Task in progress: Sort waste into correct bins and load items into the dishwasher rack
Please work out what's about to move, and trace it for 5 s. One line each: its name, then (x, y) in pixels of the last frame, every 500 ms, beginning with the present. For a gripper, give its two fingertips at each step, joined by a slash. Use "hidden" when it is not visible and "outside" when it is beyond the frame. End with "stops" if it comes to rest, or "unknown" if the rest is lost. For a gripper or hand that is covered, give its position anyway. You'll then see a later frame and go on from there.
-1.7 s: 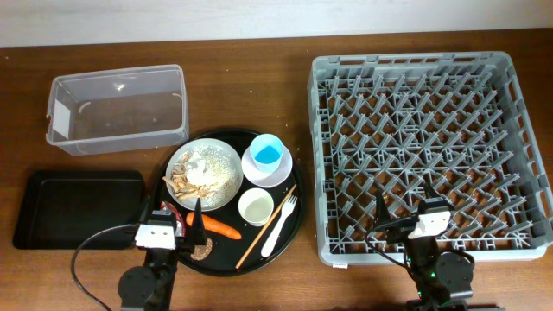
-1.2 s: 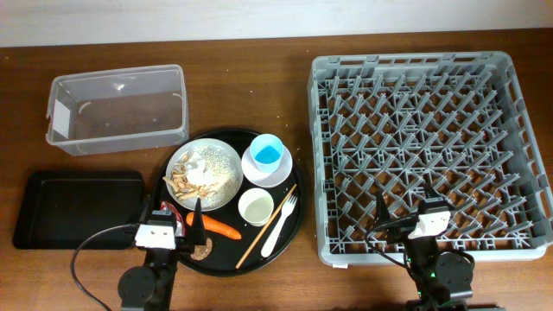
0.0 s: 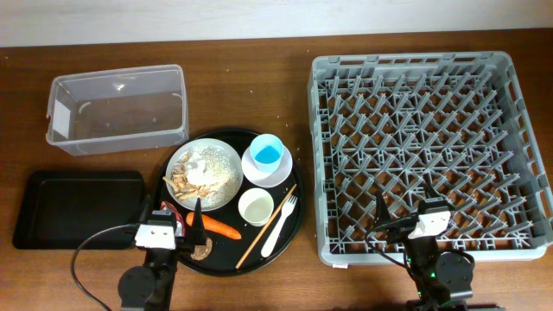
robot's left gripper: (148, 197)/(196, 200) (149, 207)/(196, 209) (166, 189)/(211, 192) (172, 171)/(200, 172) (185, 183)/(198, 183) (192, 181)/(192, 181) (181, 167)/(195, 166) (190, 179)/(193, 179) (182, 179)/(191, 178) (185, 171)/(185, 171) (147, 109)/(164, 107)
robot's right gripper: (379, 191)/(424, 185) (382, 198)/(424, 195) (371, 195)/(413, 194) (369, 199)/(411, 201) (369, 199)/(411, 201) (370, 199)/(413, 201) (370, 199)/(413, 201) stops

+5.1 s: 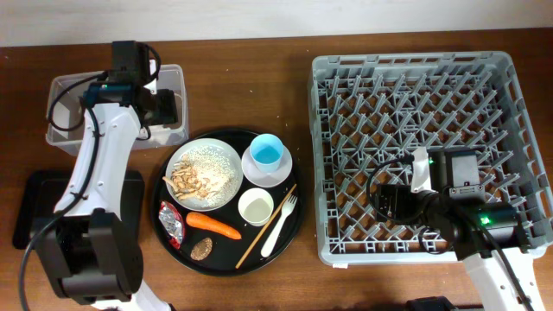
red foil wrapper: (172, 224) (172, 224) (172, 224) (171, 226) (169, 219) (159, 143) (161, 138) stops
robot's left gripper: (140, 113)/(169, 110) (164, 208)/(191, 201) (180, 222)/(194, 217) (179, 224)/(187, 221) (177, 221)/(177, 221) (162, 135)/(162, 135) (142, 113)/(168, 104) (180, 229)/(213, 225) (191, 254)/(211, 251) (194, 240)/(204, 238) (99, 204)/(106, 198)
robot's right gripper: (374, 198)/(417, 201) (375, 205)/(418, 208) stops

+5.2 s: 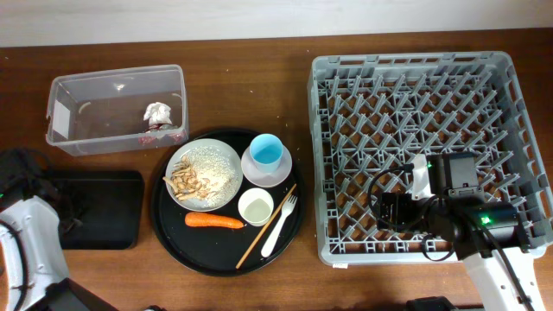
orange carrot: (213, 221) (213, 221) (213, 221) (213, 224) (207, 226) (165, 214) (99, 218) (105, 220) stops
white cup: (256, 206) (256, 206) (256, 206) (256, 206) (256, 207) (256, 207) (256, 207) (257, 207) (262, 205) (278, 176) (308, 182)
robot's left gripper: (71, 216)/(76, 209) (108, 207)/(122, 190) (204, 219)/(226, 198) (207, 236)/(224, 216) (208, 232)/(214, 226) (151, 207)/(157, 200) (94, 223)/(99, 212) (144, 183)/(162, 168) (245, 203)/(251, 203) (247, 171)/(247, 171) (294, 181)/(294, 181)
robot's right gripper: (376, 209)/(419, 212) (376, 210)/(419, 212) (376, 210)/(419, 212) (376, 210)/(419, 212) (376, 210)/(419, 212) (376, 210)/(419, 212) (376, 210)/(419, 212) (376, 209)/(419, 212) (374, 210)/(418, 213) (361, 197)/(401, 197) (328, 219)/(340, 186)

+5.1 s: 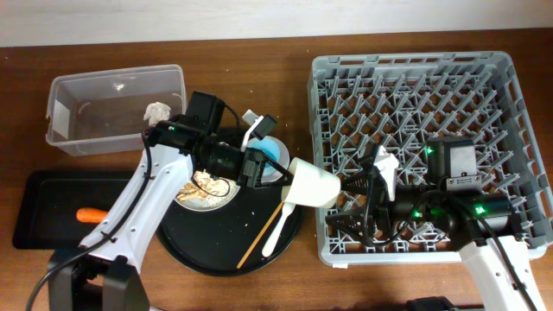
white cup: (312, 184) (319, 192) (320, 186) (321, 183) (324, 176) (393, 168) (491, 189) (490, 207) stops
blue cup: (264, 155) (264, 155) (264, 155) (264, 155) (264, 155) (264, 155) (264, 155) (264, 155) (264, 155) (264, 159) (265, 138)
robot's left gripper: (295, 180)/(295, 180) (304, 188)/(304, 188) (305, 183)/(305, 183) (307, 184)/(307, 184) (299, 185)/(303, 186) (213, 177)/(221, 177) (209, 178)/(218, 178) (205, 178)/(221, 177) (239, 151)/(255, 151) (247, 156)/(248, 156) (241, 138)/(241, 138)
robot's right gripper: (328, 219)/(340, 186) (327, 216)/(339, 181) (329, 210)/(334, 188) (328, 207)/(334, 180) (330, 197)/(338, 177) (388, 170)/(412, 166) (499, 195)/(519, 212) (474, 181)/(505, 213) (399, 174)/(432, 187) (400, 176)/(434, 189) (398, 162)/(433, 170)

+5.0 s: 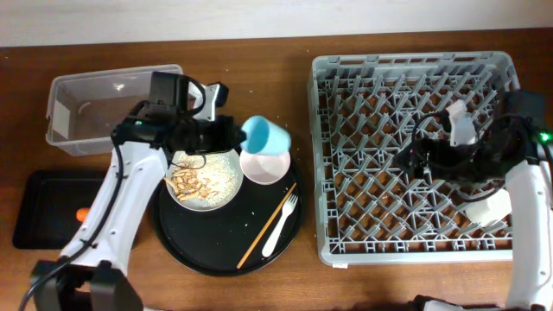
white cup: (489, 208) (489, 208) (489, 208) hidden hidden hidden (489, 208) (489, 208) (489, 208) (484, 210) (477, 214)
blue cup: (265, 136) (314, 155) (322, 160) (322, 157) (335, 156) (370, 162) (435, 175) (462, 181) (462, 181) (457, 183) (450, 187)
robot's left gripper: (245, 136)/(245, 136) (295, 150)/(295, 150) (303, 154)/(303, 154) (305, 149)/(305, 149) (302, 148)/(305, 148) (257, 163)/(266, 162) stops
robot's right gripper: (394, 161)/(428, 167) (334, 184)/(346, 159) (330, 182)/(332, 157) (323, 184)/(328, 162) (325, 182)/(330, 165) (394, 171)/(418, 166) (457, 185)/(481, 195) (445, 171)/(485, 190) (445, 162)/(478, 179) (443, 165)/(474, 182) (421, 177)/(453, 190)

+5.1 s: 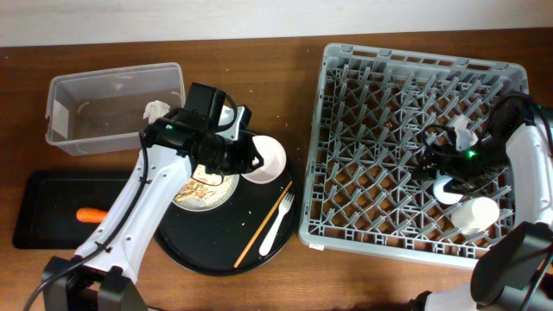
white cup: (475, 215) (475, 215) (475, 215) (479, 212) (496, 200) (495, 200) (489, 204) stops
blue cup: (448, 187) (450, 184) (451, 181) (454, 178) (461, 173) (460, 173) (456, 177) (451, 181) (453, 179) stops
robot's left gripper: (253, 163)/(262, 162) (253, 163)/(262, 162) (227, 173)/(237, 172) (187, 176)/(199, 173) (187, 175)/(199, 173) (187, 175)/(199, 172) (187, 175)/(199, 172) (232, 150)/(246, 150) (197, 173)/(221, 172) (142, 184)/(168, 172) (144, 183)/(170, 172)
robot's right gripper: (412, 177)/(443, 189) (438, 168)/(476, 181) (356, 159)/(368, 158) (289, 193)/(302, 188) (301, 199)/(322, 191) (311, 204)/(333, 198) (299, 196)/(321, 189) (364, 168)/(399, 169) (334, 145)/(369, 140) (267, 155)/(295, 144) (275, 155)/(286, 153)

